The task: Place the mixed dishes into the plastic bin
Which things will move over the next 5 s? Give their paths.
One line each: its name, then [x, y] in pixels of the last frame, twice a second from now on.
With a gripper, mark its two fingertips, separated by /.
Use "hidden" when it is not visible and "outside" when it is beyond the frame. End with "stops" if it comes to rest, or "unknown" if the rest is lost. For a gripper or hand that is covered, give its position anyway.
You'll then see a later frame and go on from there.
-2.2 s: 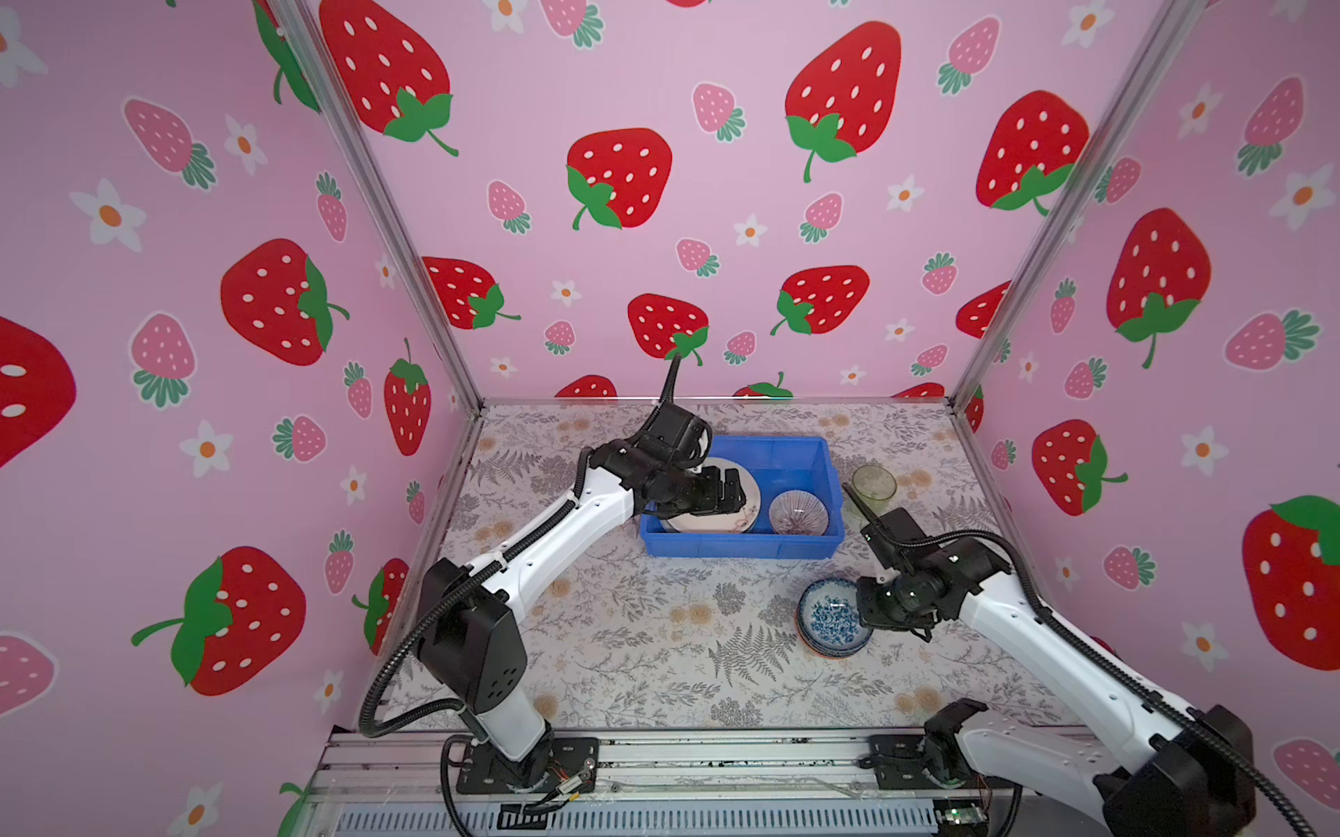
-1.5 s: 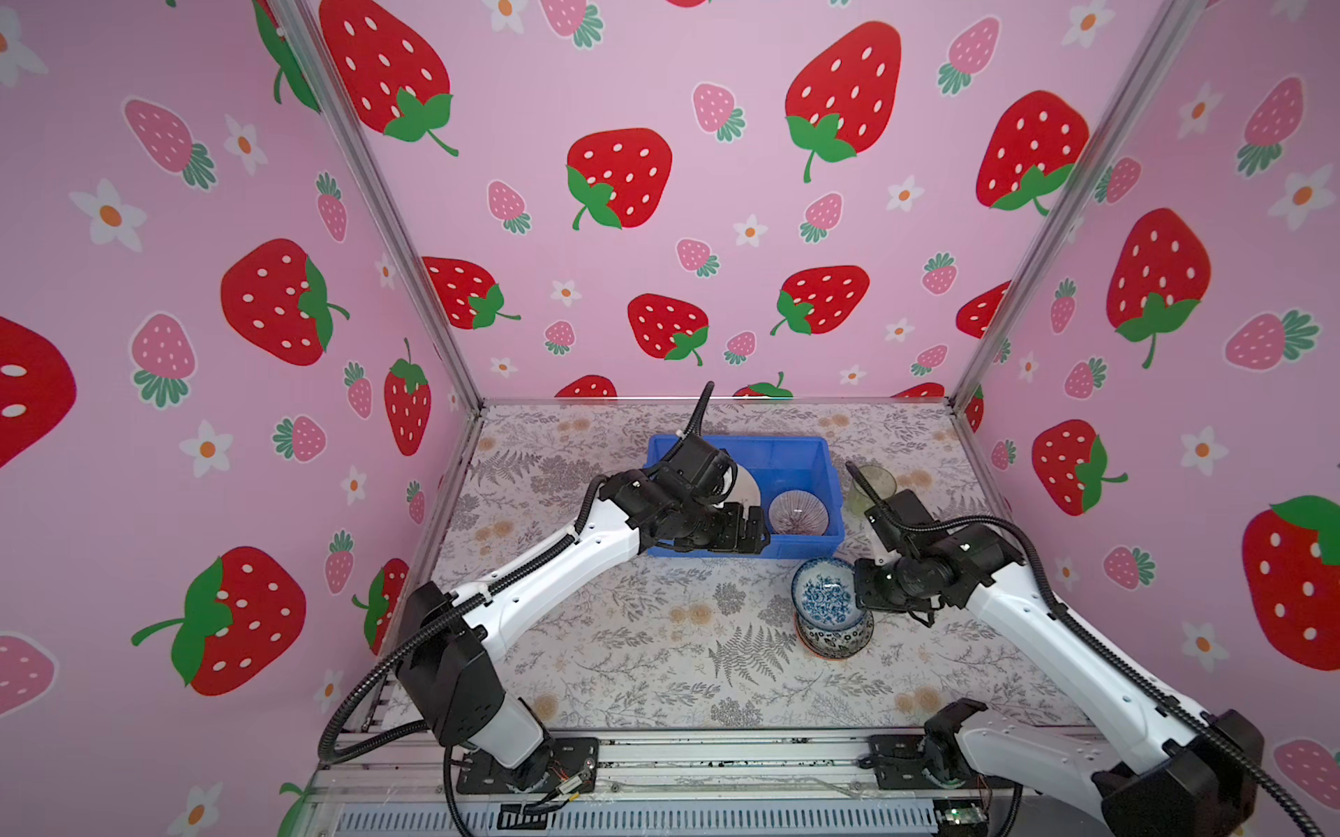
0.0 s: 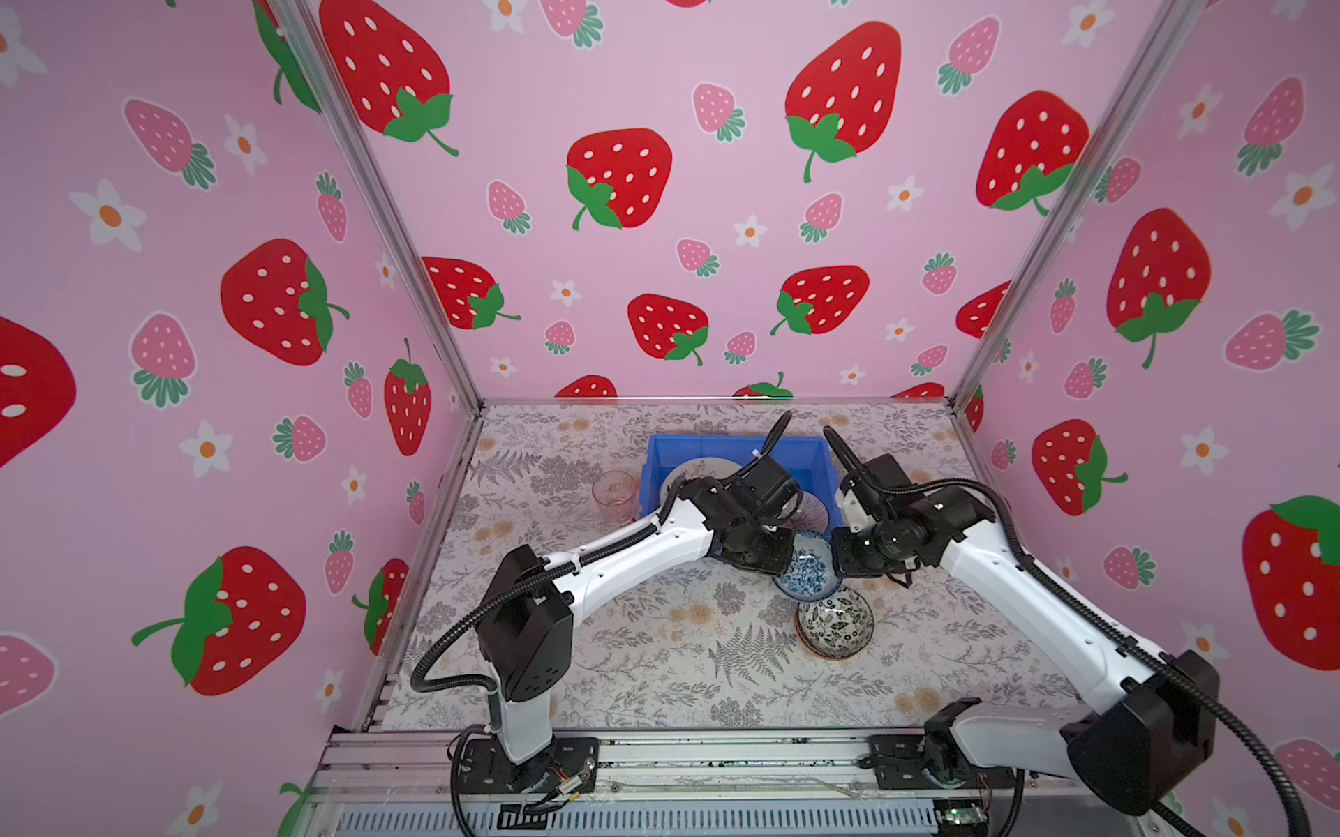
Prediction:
blue and white floral bowl: [806, 567] [806, 567] [805, 573] [806, 547] [800, 506] stops
left gripper: [787, 567]/[789, 548] [783, 563]/[785, 552] [784, 568]/[786, 557] [784, 542]/[787, 532] [782, 504]/[784, 495] [780, 502]/[782, 494] [783, 504]/[786, 494] [787, 505]/[790, 487] [791, 498]/[792, 467] [778, 492]/[778, 456] [747, 522]/[747, 486]
right gripper: [833, 557]/[840, 565] [833, 557]/[840, 565] [831, 539]/[833, 564] [846, 522]/[846, 555] [865, 521]/[867, 555] [859, 532]/[864, 567] [856, 538]/[863, 571] [856, 539]/[862, 573] [855, 553]/[860, 588] [858, 583]/[858, 616] [856, 592]/[858, 620]

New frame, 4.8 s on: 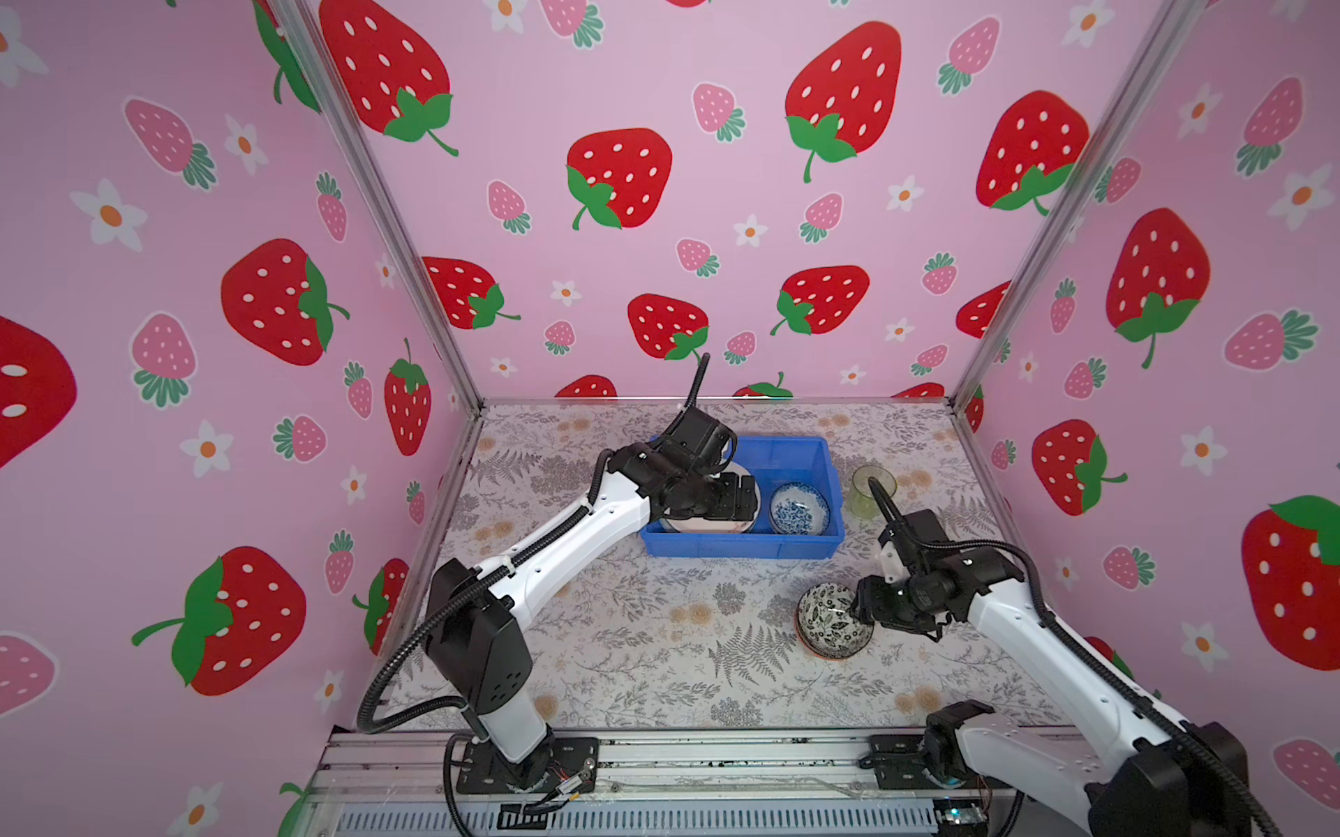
black and white patterned bowl: [835, 619] [835, 619] [835, 619] [835, 619] [835, 619] [833, 616] [833, 607] [833, 596] [833, 589] [830, 583] [824, 580]
left gripper: [752, 515]/[752, 479] [739, 536]/[737, 500] [724, 508]/[722, 473] [719, 512]/[721, 476] [718, 513]/[720, 477] [714, 519]/[714, 482] [724, 542]/[724, 506] [782, 571]/[783, 534] [813, 582]/[815, 548] [805, 584]/[808, 555] [801, 577]/[803, 560]
right gripper: [856, 590]/[858, 619] [856, 596]/[858, 621] [856, 598]/[858, 621] [860, 602]/[860, 623] [861, 607]/[863, 624] [860, 606]/[866, 616] [859, 601]/[866, 611] [863, 591]/[869, 602] [862, 582]/[868, 592] [857, 575]/[864, 585] [851, 572]/[858, 582]

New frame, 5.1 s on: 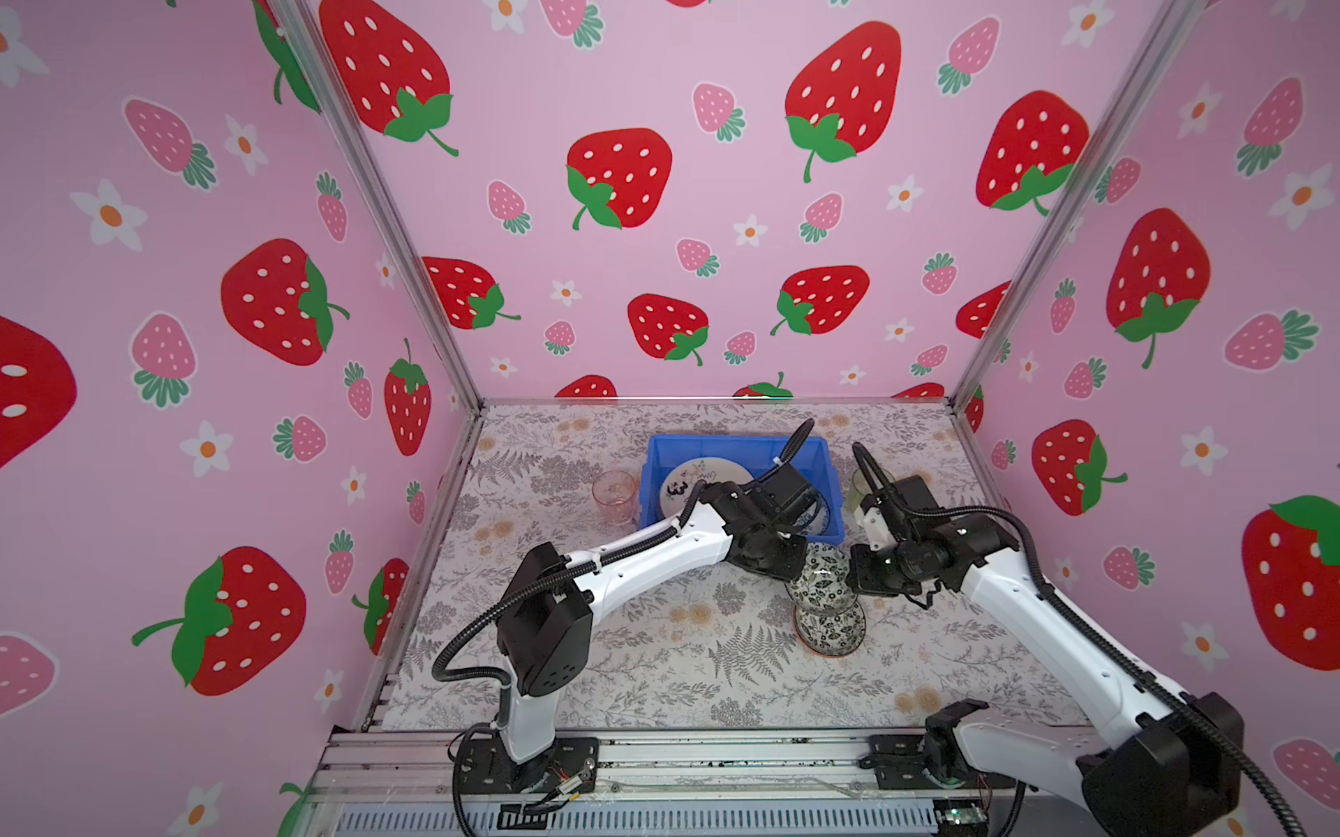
black and white patterned bowl: [823, 580] [817, 580] [815, 580] [813, 580] [808, 554] [802, 523] [798, 499] stops
left gripper: [800, 575]/[802, 561] [798, 573]/[800, 563] [796, 575]/[799, 564] [794, 574]/[796, 563] [790, 549]/[792, 538] [785, 518]/[787, 508] [781, 495]/[783, 485] [779, 500]/[781, 490] [781, 500]/[783, 489] [781, 500]/[783, 485] [791, 490]/[792, 461]
right gripper: [850, 571]/[856, 582] [846, 571]/[850, 582] [845, 555]/[847, 577] [842, 537]/[846, 565] [853, 537]/[856, 568] [866, 541]/[869, 574] [877, 544]/[879, 580] stops

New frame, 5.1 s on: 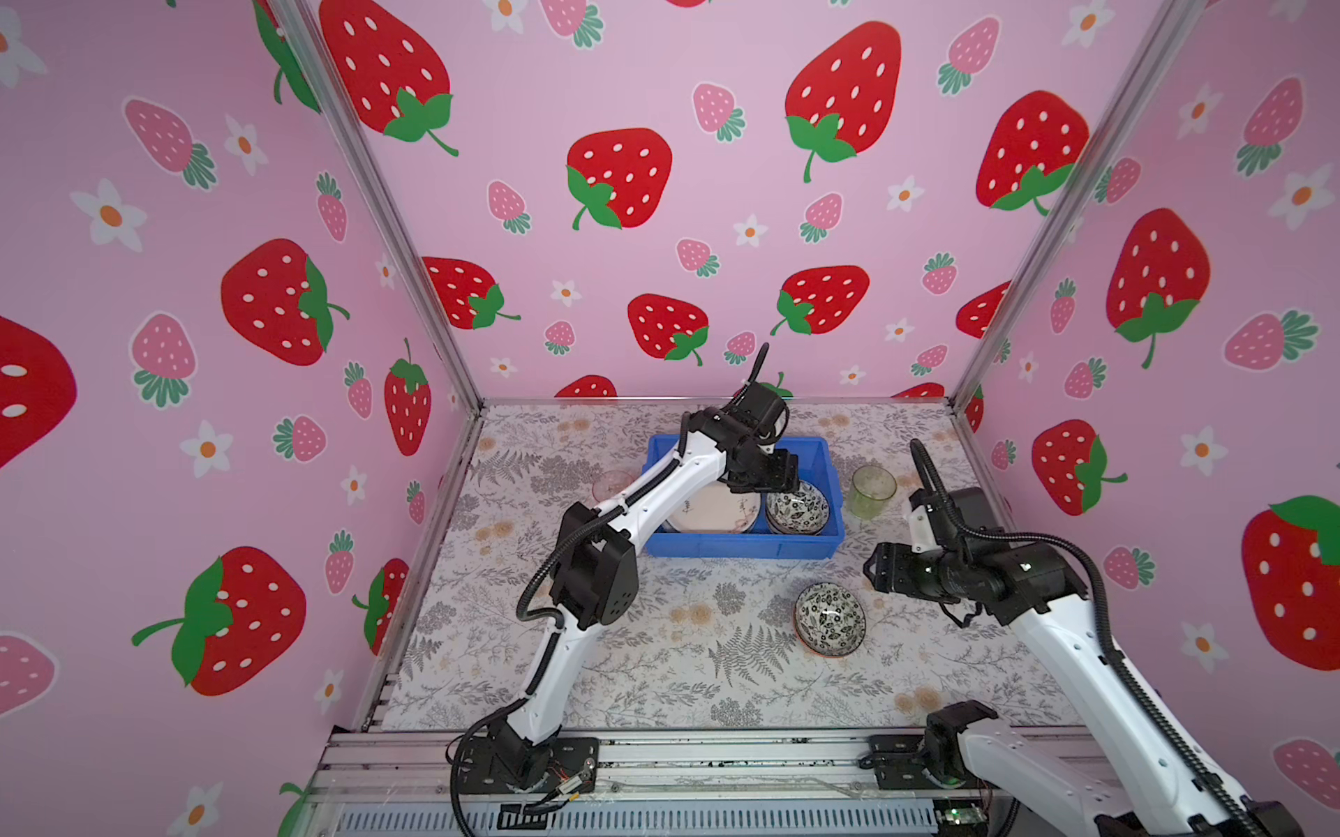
left gripper: [794, 488]/[794, 456] [760, 485]/[758, 451] [727, 482]/[723, 447] [724, 490]/[720, 454] [723, 506]/[721, 471] [725, 517]/[724, 482] [732, 523]/[732, 487] [741, 530]/[741, 494] [752, 538]/[752, 502] stops
right gripper: [869, 552]/[873, 588] [861, 570]/[865, 605] [854, 589]/[856, 622] [854, 594]/[856, 623] [854, 597]/[858, 619] stops

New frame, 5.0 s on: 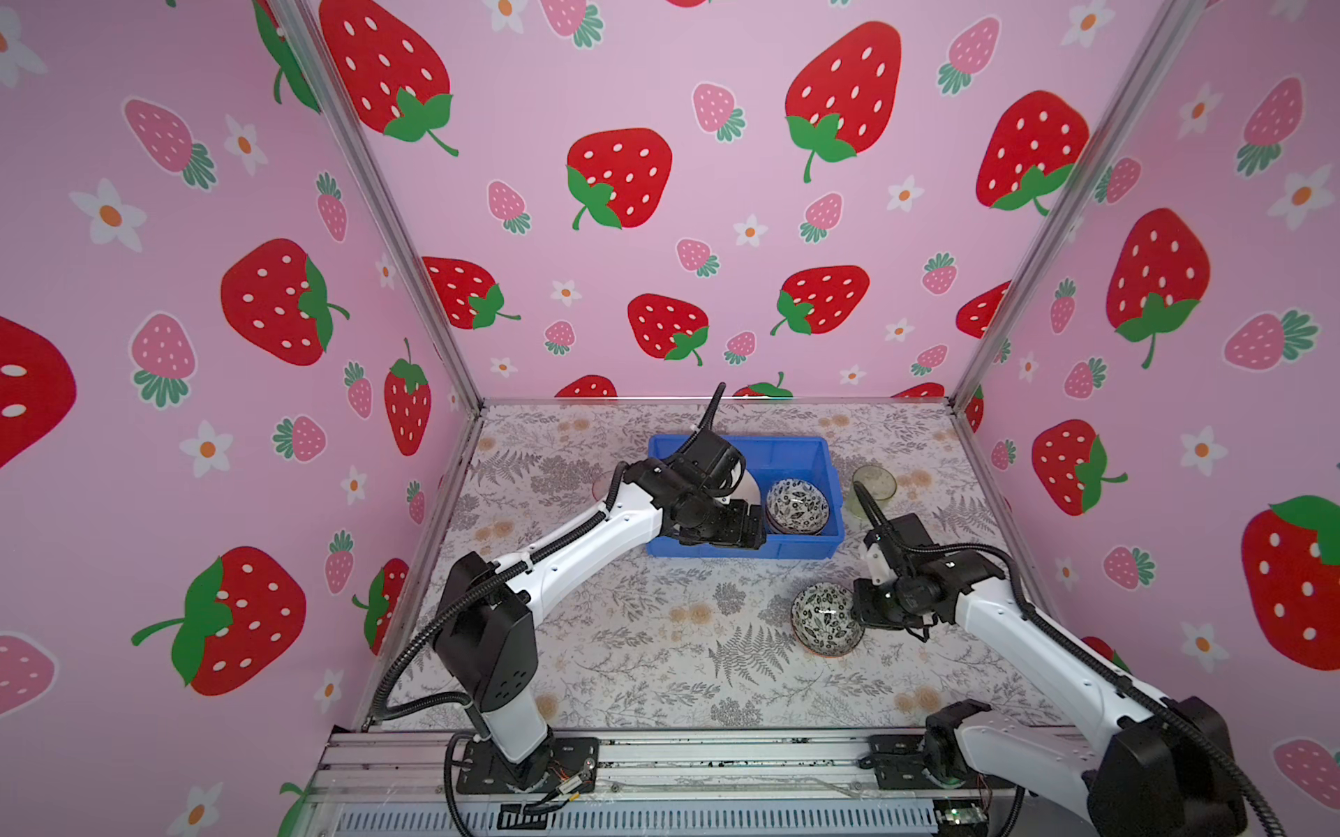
black and white patterned bowl: [827, 617] [827, 603] [824, 584] [814, 579] [804, 578] [802, 575] [798, 580] [798, 547] [798, 515] [797, 490] [796, 494]
left gripper: [760, 544]/[760, 508] [763, 546]/[763, 510] [786, 568]/[788, 532] [787, 572]/[791, 543] [781, 571]/[787, 550] [783, 573]/[787, 561] [779, 575]/[783, 565] [780, 544]/[783, 534] [780, 513]/[783, 502] [781, 488]/[783, 478] [779, 492]/[781, 482]
right gripper: [854, 607]/[861, 619] [856, 598]/[862, 609] [851, 578]/[858, 588] [843, 571]/[849, 582] [833, 569]/[840, 580] [831, 565]/[837, 575] [825, 550]/[829, 573] [844, 557]/[847, 585] [862, 564]/[865, 597] [877, 570]/[879, 608] [873, 572]/[876, 612]

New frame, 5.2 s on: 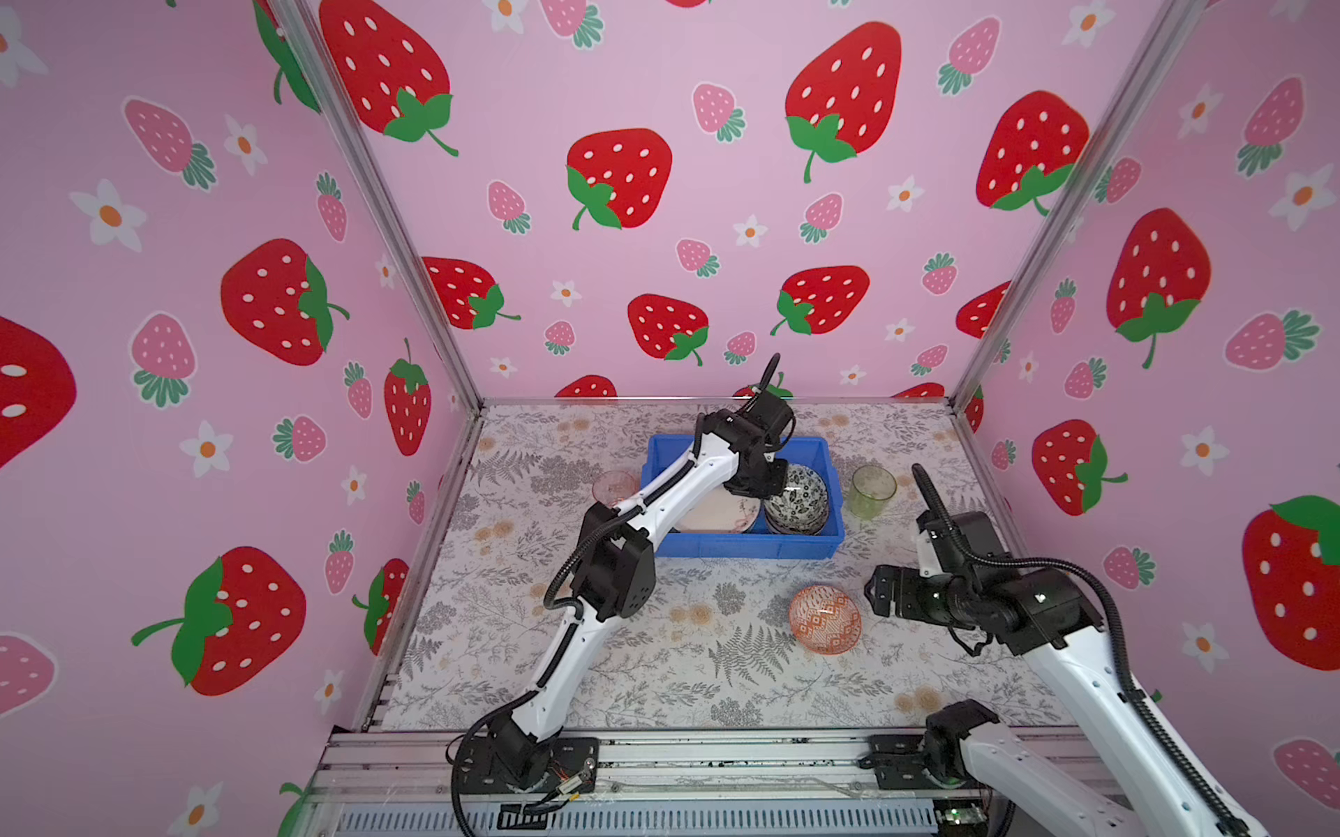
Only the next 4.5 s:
orange patterned bowl: [825, 619] [825, 619] [825, 619] [825, 619] [825, 619] [825, 619] [822, 614] [816, 599] [817, 592] [817, 581]
left gripper: [779, 494]/[781, 483] [784, 494]/[787, 470] [793, 492]/[797, 462] [799, 477]/[801, 444] [755, 491]/[757, 454] [693, 503]/[692, 465] [677, 515]/[671, 479] [683, 529]/[679, 491] [739, 548]/[738, 513] [783, 562]/[783, 528]
right gripper: [871, 573]/[875, 613] [870, 573]/[874, 613] [869, 573]/[873, 613] [859, 575]/[863, 615] [843, 585]/[845, 620] [837, 593]/[840, 616] [834, 601]/[840, 612] [837, 595]/[843, 606] [842, 590]/[848, 601] [843, 579]/[849, 590]

